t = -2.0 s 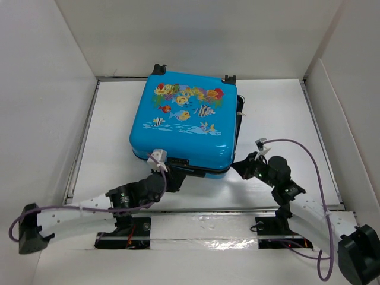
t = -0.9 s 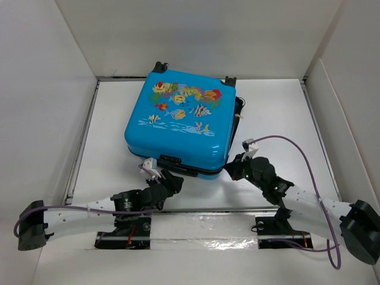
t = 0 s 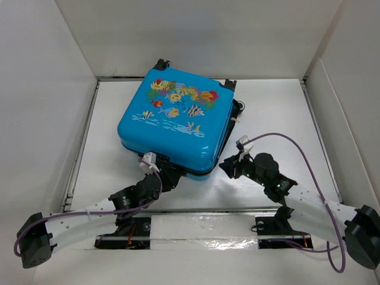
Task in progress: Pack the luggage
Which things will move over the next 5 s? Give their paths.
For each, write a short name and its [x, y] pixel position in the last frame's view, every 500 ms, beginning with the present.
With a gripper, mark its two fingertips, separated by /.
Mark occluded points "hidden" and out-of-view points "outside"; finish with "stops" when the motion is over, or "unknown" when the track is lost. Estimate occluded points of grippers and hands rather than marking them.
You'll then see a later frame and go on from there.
robot's left gripper: [175, 174]/[177, 174] [178, 177]/[180, 177] [181, 177]/[183, 177] [187, 172]/[189, 172] [194, 169]/[197, 169] [188, 164]/[190, 164] [187, 171]/[189, 171] [188, 173]/[190, 173] stops
robot's right gripper: [219, 164]/[224, 160] [216, 162]/[222, 156] [216, 160]/[216, 159] [216, 166]/[216, 166] [200, 197]/[200, 197] [213, 176]/[218, 174] [221, 170]/[230, 165] [219, 166]/[226, 159] [219, 161]/[222, 157] [215, 166]/[219, 162] [219, 171]/[227, 165]

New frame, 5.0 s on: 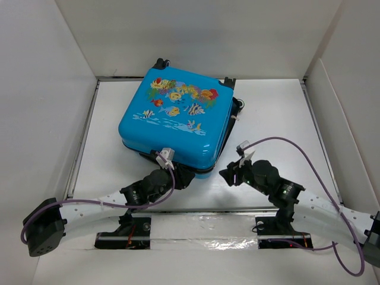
robot's left gripper: [190, 173]/[192, 173] [190, 173]/[192, 173] [191, 173]/[193, 173] [199, 170]/[201, 171] [186, 167]/[193, 168] [169, 170]/[173, 170] [174, 170]/[178, 170] [174, 169]/[179, 168] [167, 170]/[176, 168] stops
robot's right gripper: [219, 171]/[227, 165] [210, 166]/[215, 162] [213, 164]/[213, 164] [204, 180]/[204, 180] [196, 180]/[196, 180] [211, 177]/[218, 175] [209, 166]/[220, 162] [205, 169]/[213, 166] [202, 170]/[210, 166] [200, 171]/[207, 167] [199, 171]/[205, 168]

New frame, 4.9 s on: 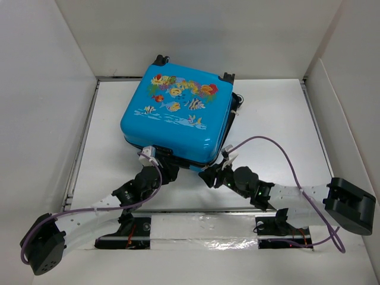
blue suitcase with fish print: [179, 115] [179, 115] [178, 114] [178, 114] [179, 114] [180, 115] [180, 115] [180, 115] [180, 115] [181, 116] [184, 121]
robot's left gripper: [169, 168]/[176, 167] [169, 169]/[176, 167] [170, 169]/[176, 168] [170, 170]/[176, 169] [170, 170]/[176, 169] [181, 167]/[185, 167] [151, 115]/[154, 113] [106, 111]/[108, 107] [117, 120]/[119, 117] [125, 115]/[127, 112] [151, 117]/[153, 116]
robot's right gripper: [199, 171]/[206, 168] [200, 170]/[206, 167] [205, 166]/[207, 166] [202, 166]/[206, 165] [206, 165]/[206, 165] [218, 164]/[218, 164] [217, 166]/[217, 166] [212, 166]/[212, 166] [207, 167]/[211, 165] [206, 167]/[206, 167] [180, 172]/[180, 172]

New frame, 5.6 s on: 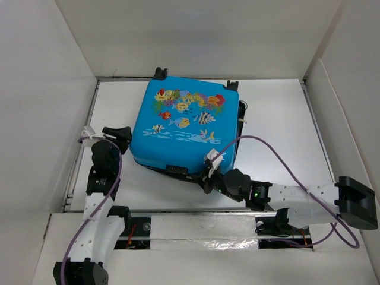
blue suitcase with fish print: [187, 127] [195, 127] [221, 124] [221, 124] [221, 124] [221, 124] [221, 124] [220, 121] [221, 121] [224, 124] [227, 129]
robot's left gripper: [122, 135]/[127, 128] [139, 150]/[142, 145] [173, 155]/[177, 152] [164, 146]/[168, 142] [165, 151]/[170, 149] [169, 154]/[173, 152] [171, 153]/[175, 152] [176, 158]/[180, 157] [178, 157]/[183, 156] [173, 152]/[178, 150] [153, 123]/[164, 114]
robot's right gripper: [191, 174]/[191, 174] [202, 175]/[202, 175] [201, 187]/[201, 187] [232, 171]/[233, 171] [246, 169]/[253, 170] [248, 166]/[257, 167] [250, 164]/[255, 164] [249, 162]/[249, 162] [214, 176]/[214, 176] [185, 175]/[185, 175] [193, 191]/[193, 191]

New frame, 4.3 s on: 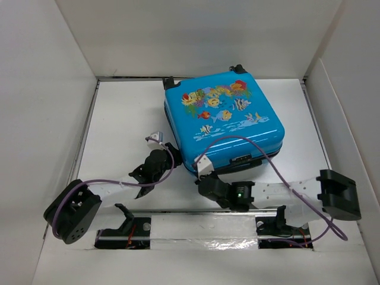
blue suitcase with fish print: [223, 122] [226, 126] [227, 132] [226, 138] [227, 140] [229, 141] [227, 136] [239, 116] [242, 112] stops
robot's left gripper: [178, 154]/[182, 153] [166, 150]/[177, 146] [160, 89]/[171, 80] [167, 96]/[178, 87] [171, 90]/[179, 81] [177, 87]/[181, 82] [165, 94]/[167, 91] [153, 127]/[153, 127] [172, 110]/[181, 102] [177, 96]/[186, 87] [178, 89]/[186, 80]
robot's right gripper: [199, 178]/[199, 178] [189, 179]/[189, 179] [194, 200]/[194, 200] [195, 201]/[195, 201] [195, 200]/[195, 200] [196, 200]/[196, 200] [202, 196]/[202, 196] [234, 164]/[234, 164] [246, 167]/[246, 167] [236, 175]/[236, 175] [234, 176]/[235, 176]

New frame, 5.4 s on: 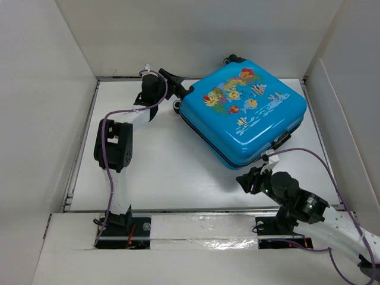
robot's left gripper: [177, 86]/[183, 79] [186, 63]/[186, 63] [173, 82]/[175, 81] [166, 122]/[168, 120] [198, 139]/[199, 139] [210, 145]/[211, 145] [221, 147]/[222, 147] [192, 130]/[198, 128] [172, 91]/[181, 82] [177, 93]/[187, 85] [184, 89]/[190, 82]
robot's right gripper: [236, 176]/[243, 174] [238, 175]/[247, 174] [235, 168]/[241, 167] [238, 168]/[245, 168] [239, 165]/[244, 164] [236, 163]/[236, 163] [204, 181]/[204, 181] [210, 176]/[210, 176] [223, 175]/[223, 175] [222, 177]/[222, 177] [220, 179]/[229, 174]

